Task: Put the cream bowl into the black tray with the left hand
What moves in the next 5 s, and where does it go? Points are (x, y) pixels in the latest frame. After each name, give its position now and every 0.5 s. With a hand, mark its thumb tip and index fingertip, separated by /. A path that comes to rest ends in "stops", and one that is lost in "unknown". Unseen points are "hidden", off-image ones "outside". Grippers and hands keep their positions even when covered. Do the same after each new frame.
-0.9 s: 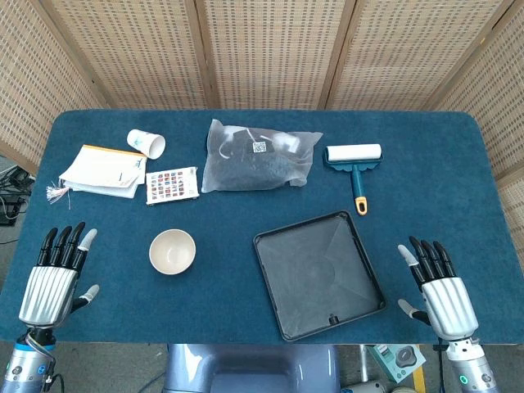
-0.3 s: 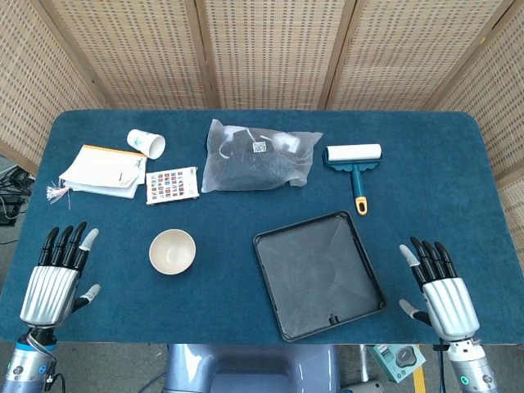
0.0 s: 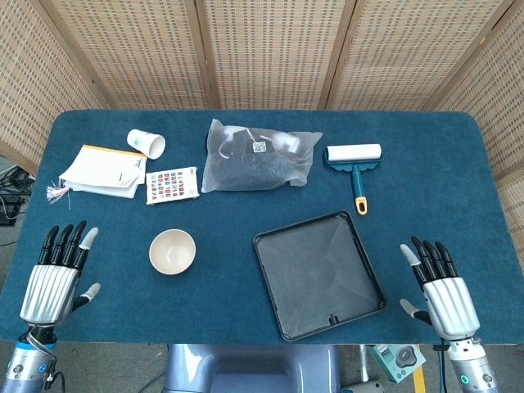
cream bowl: (172, 251) (172, 251) (172, 251) (172, 251) (172, 251) (174, 251) (173, 250) (178, 241) (201, 228) (262, 235) (302, 264)
left robot hand: (98, 285)/(97, 229) (108, 285)/(112, 243) (126, 280)/(134, 250) (143, 279)/(150, 255) (155, 278)/(161, 260) (161, 273)/(165, 261) (160, 272)/(162, 263) (165, 263)/(167, 255) (185, 250)/(188, 241) (243, 254)/(249, 245) (287, 275)/(293, 268)
right robot hand: (402, 300)/(402, 246) (402, 300)/(402, 246) (402, 300)/(402, 246) (403, 300)/(404, 244) (404, 299)/(406, 244) (405, 299)/(408, 243) (405, 299)/(408, 243) (406, 298)/(409, 243) (410, 296)/(415, 240) (419, 291)/(426, 236) (423, 290)/(431, 234)

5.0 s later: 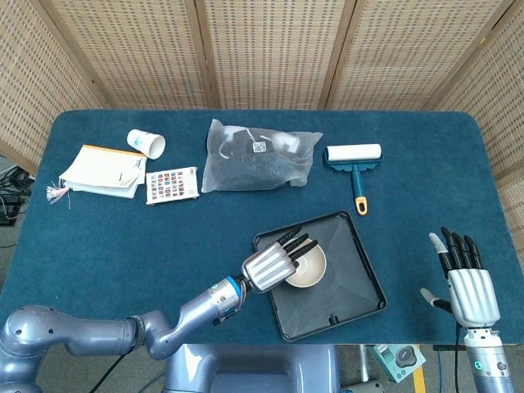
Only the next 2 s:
left robot hand: (287, 275)/(293, 268) (288, 276)/(296, 268) (288, 275)/(303, 261) (259, 255)/(286, 220) (147, 266)/(163, 213)
right robot hand: (423, 290)/(431, 234) (422, 290)/(431, 234) (421, 290)/(430, 234) (421, 290)/(430, 234) (412, 294)/(418, 238)

